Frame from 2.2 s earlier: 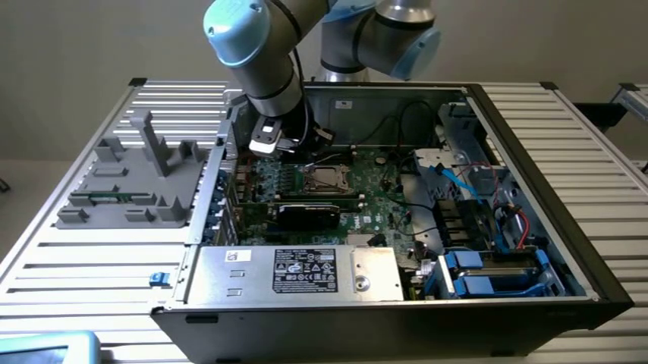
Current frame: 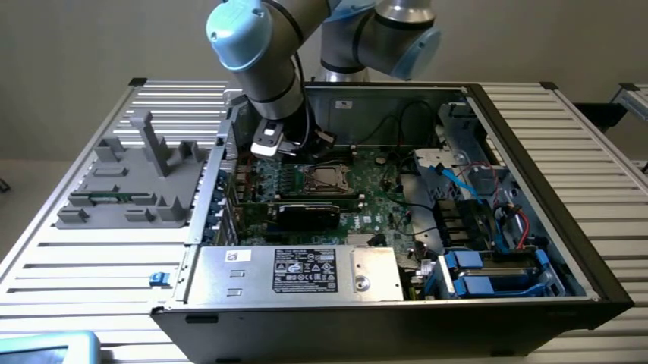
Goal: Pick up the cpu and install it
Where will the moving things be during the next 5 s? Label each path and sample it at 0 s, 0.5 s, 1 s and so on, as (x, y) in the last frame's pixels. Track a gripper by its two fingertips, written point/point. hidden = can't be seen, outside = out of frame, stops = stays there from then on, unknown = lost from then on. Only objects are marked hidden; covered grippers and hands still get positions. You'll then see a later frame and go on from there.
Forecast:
gripper: (315, 160)/(315, 161) (315, 161)/(316, 161) (316, 162)/(316, 162) (317, 162)/(318, 162) (319, 162)/(319, 162) (320, 162)/(320, 162) (320, 162)/(321, 162) (322, 162)/(323, 162) (324, 162)/(325, 162) stops

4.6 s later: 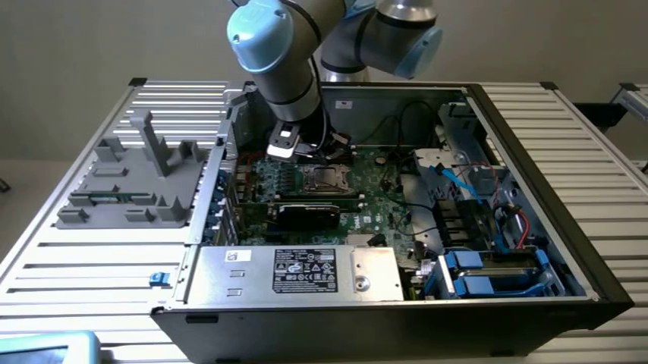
gripper: (327, 162)/(327, 162) (329, 162)/(329, 162) (331, 162)/(331, 162) (332, 161)/(333, 162) (333, 161)/(334, 161) (334, 161)/(334, 161) (334, 161)/(334, 161) (334, 160)/(334, 161) (334, 159)/(335, 159) (334, 155)/(335, 155) (333, 150)/(334, 150)

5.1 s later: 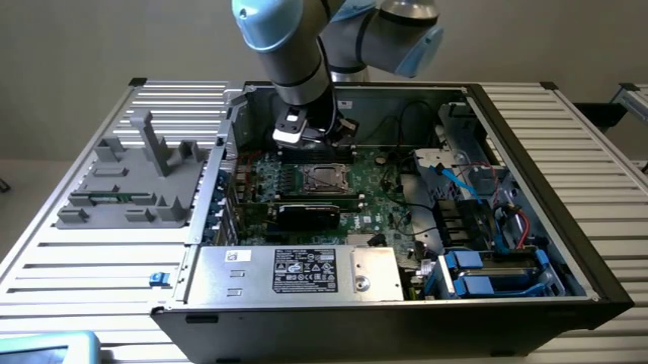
gripper: (332, 149)/(333, 149) (326, 149)/(326, 149) (321, 149)/(322, 149) (320, 150)/(320, 150) (319, 151)/(320, 151) (316, 153)/(317, 153) (316, 148)/(317, 148) (316, 143)/(317, 143) stops

